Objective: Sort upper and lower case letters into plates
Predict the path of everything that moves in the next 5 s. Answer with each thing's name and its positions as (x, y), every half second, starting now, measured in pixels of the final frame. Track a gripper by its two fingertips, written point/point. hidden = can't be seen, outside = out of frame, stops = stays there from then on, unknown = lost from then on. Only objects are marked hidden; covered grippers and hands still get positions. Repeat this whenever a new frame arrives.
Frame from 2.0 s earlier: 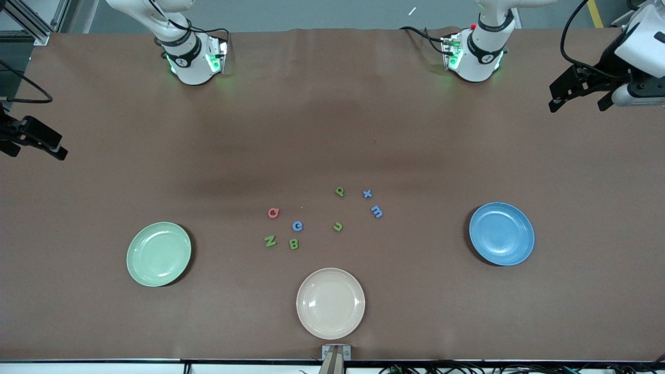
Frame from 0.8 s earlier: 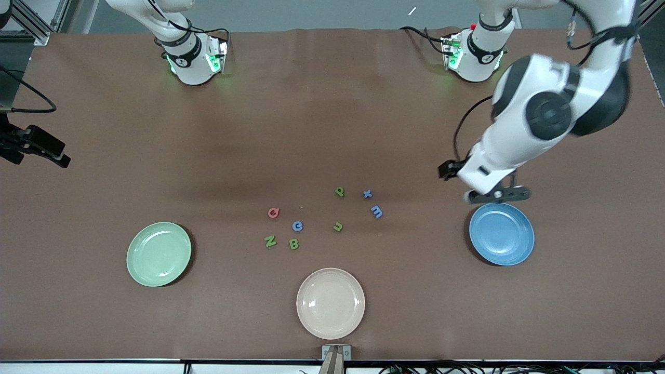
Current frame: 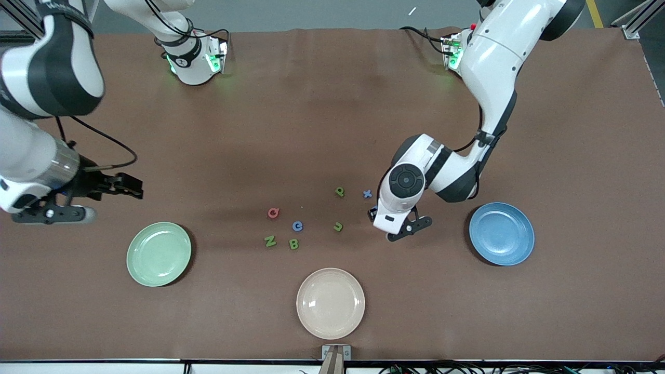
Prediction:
red letter Q: (273, 213) (273, 213) (273, 213) (273, 213) (273, 213) hidden hidden (155, 262) stops
robot's left gripper: (378, 216)/(400, 206) (370, 221)/(387, 211) (370, 217)/(382, 210) (382, 222)/(389, 218) (451, 242)/(459, 238) (490, 232)/(498, 230) (461, 232)/(486, 224) (373, 208)/(398, 198) (357, 207)/(378, 201) (356, 200)/(372, 195) (363, 194)/(372, 191)
robot's right gripper: (102, 196)/(140, 195) (180, 216)/(214, 219) (245, 211)/(272, 219) (259, 207)/(283, 215) (266, 210)/(279, 214) (257, 220)/(266, 223) (178, 248)/(188, 248) (136, 258)/(160, 255) (202, 246)/(229, 249) (250, 244)/(276, 247) (262, 243)/(282, 244)

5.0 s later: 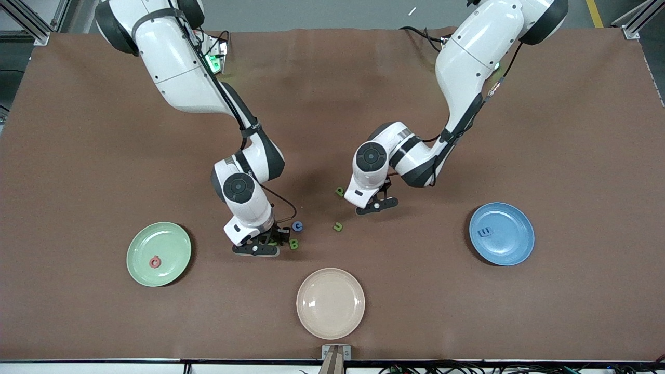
robot's left gripper: (363, 194)/(372, 191) (397, 221)/(404, 218) (470, 234)/(478, 232) (509, 231)/(522, 229) (505, 234)/(538, 231) (497, 239)/(533, 237) (533, 222)/(575, 216) (546, 196)/(590, 188) (558, 161)/(606, 153) (574, 124)/(621, 119) (542, 109)/(585, 103)
robot's right gripper: (264, 243)/(282, 243) (264, 245)/(274, 244) (207, 267)/(218, 266) (155, 273)/(168, 269) (178, 265)/(207, 257) (255, 235)/(284, 235) (280, 225)/(307, 228) (286, 226)/(308, 229) (292, 229)/(301, 230) (240, 249)/(250, 249) (167, 266)/(178, 263)

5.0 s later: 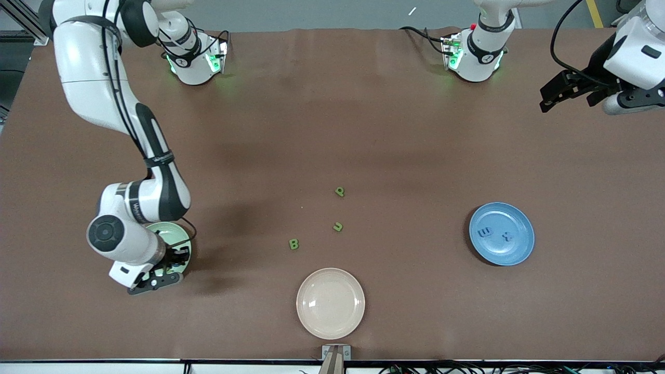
green letter B: (294, 244) (294, 244) (294, 244) (294, 244) (294, 244) hidden hidden hidden hidden hidden (207, 265)
robot's left gripper: (542, 109)/(586, 103) (542, 110)/(585, 104) (542, 111)/(585, 105) (534, 122)/(577, 118) (534, 125)/(578, 121) (535, 127)/(578, 122) (534, 127)/(577, 123) (501, 148)/(542, 146) (399, 180)/(433, 179) (355, 188)/(383, 180) (326, 197)/(347, 184)
robot's right gripper: (169, 266)/(181, 263) (160, 271)/(180, 263) (215, 257)/(243, 251) (256, 250)/(285, 248) (275, 242)/(302, 240) (275, 242)/(301, 239) (283, 241)/(304, 238) (287, 242)/(300, 240) (290, 243)/(298, 241) (262, 255)/(271, 254) (189, 269)/(197, 266)

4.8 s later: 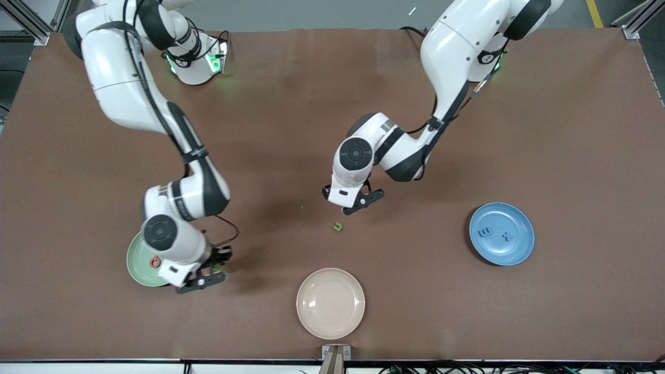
green letter B: (218, 267) (186, 263) (166, 259) stops
robot's left gripper: (333, 193)/(356, 181) (329, 201)/(347, 189) (332, 201)/(347, 188) (335, 197)/(346, 186) (337, 194)/(346, 185) (336, 195)/(343, 189) (348, 210)/(353, 205) (414, 241)/(421, 236) (491, 255)/(500, 253) (481, 252)/(503, 246) (407, 241)/(434, 230)
robot's right gripper: (213, 265)/(222, 262) (173, 271)/(182, 267) (153, 261)/(166, 256) (126, 266)/(158, 255) (91, 244)/(129, 234) (75, 208)/(115, 202) (48, 170)/(91, 168) (35, 151)/(80, 148) (32, 146)/(78, 143) (28, 138)/(74, 136) (30, 139)/(75, 136)

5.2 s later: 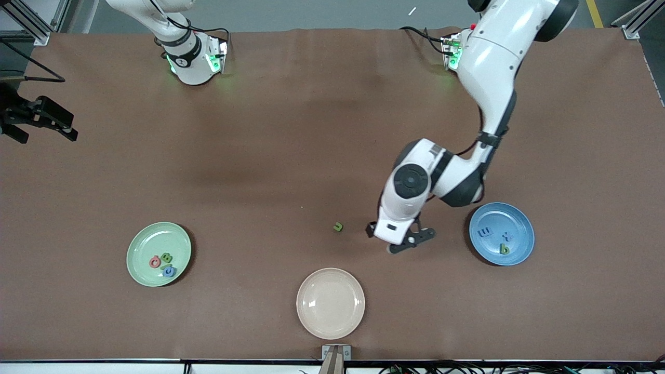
green lowercase u: (338, 226) hidden hidden hidden hidden hidden hidden hidden hidden (500, 217) (500, 216)
robot's left gripper: (376, 233)/(402, 222) (339, 230)/(365, 223) (329, 226)/(351, 224) (329, 226)/(345, 225) (332, 227)/(343, 226) (334, 227)/(342, 227) (371, 248)/(380, 246) (455, 254)/(465, 253) (492, 232)/(502, 230) (492, 234)/(522, 229) (530, 217)/(571, 210)

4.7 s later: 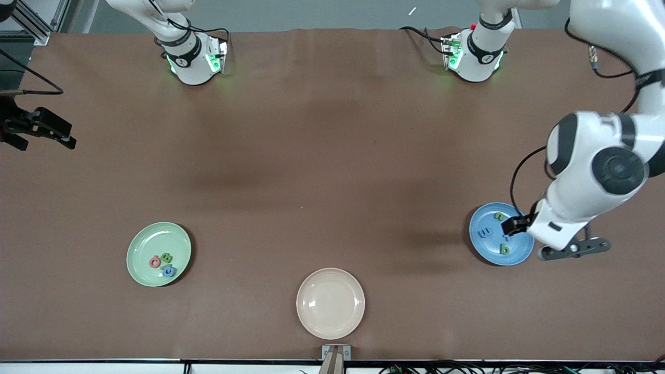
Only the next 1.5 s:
robot's left gripper: (510, 232)/(546, 226) (536, 197)/(580, 189) (558, 146)/(604, 143) (545, 124)/(588, 122)

